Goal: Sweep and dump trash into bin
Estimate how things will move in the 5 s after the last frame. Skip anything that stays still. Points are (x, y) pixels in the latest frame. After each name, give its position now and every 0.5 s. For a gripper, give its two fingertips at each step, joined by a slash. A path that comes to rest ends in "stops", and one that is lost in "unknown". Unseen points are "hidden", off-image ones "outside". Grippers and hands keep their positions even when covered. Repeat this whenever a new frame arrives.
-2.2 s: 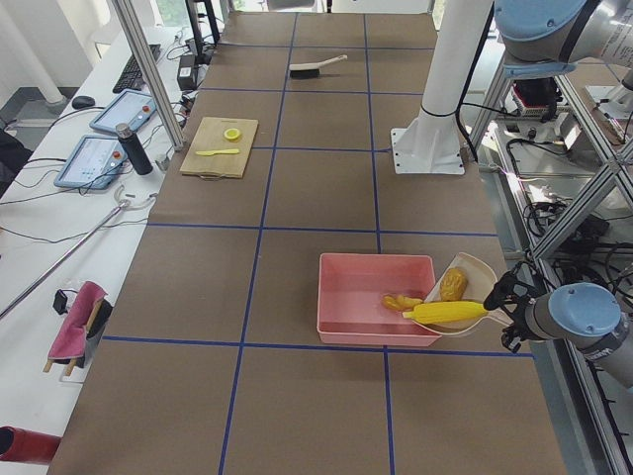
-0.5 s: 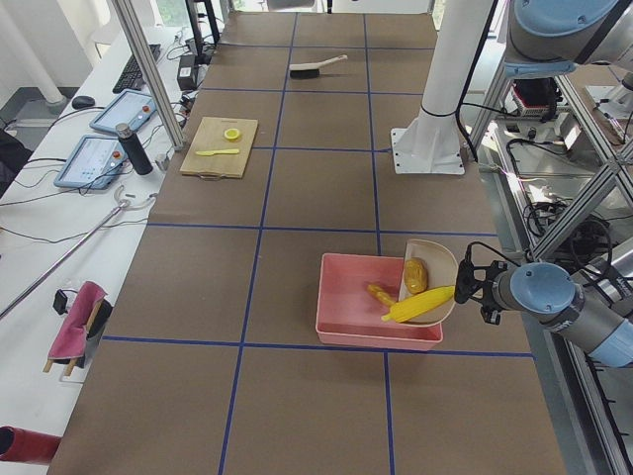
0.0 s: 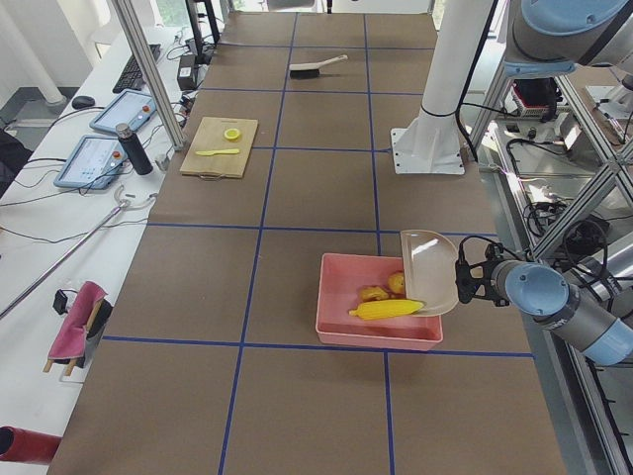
beige dustpan: (431, 273) (434, 260) (428, 249) (426, 238) (425, 227) (400, 219) (361, 213) (323, 207) (282, 200) (259, 197) (261, 196)
yellow corn cob: (388, 309) (386, 304) (378, 301) (373, 298) (369, 297) stops
golden-brown toy potato: (400, 283) (415, 297) stops
robot's left gripper: (488, 268)/(488, 268) (494, 250)/(494, 249) (486, 241)/(486, 240) (481, 235)/(481, 234) (482, 226)/(482, 225) (475, 226)/(475, 225) (435, 235)/(435, 234) (375, 236)/(375, 235) (324, 239)/(325, 239) (286, 233)/(286, 232) (261, 233)/(261, 233)

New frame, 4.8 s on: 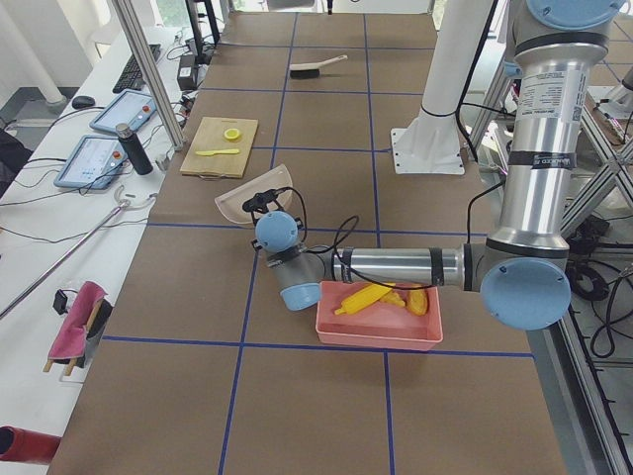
beige dustpan: (256, 197) (267, 195) (279, 193) (290, 191) stops
robot's left gripper: (272, 237)/(273, 237) (253, 223)/(253, 223) (269, 214)/(269, 214) (280, 212)/(281, 212) (280, 206)/(287, 207) (270, 200)/(295, 203) (252, 195)/(279, 195) (221, 204)/(247, 192) (232, 236)/(250, 212) (272, 313)/(277, 281) (295, 341)/(295, 306)

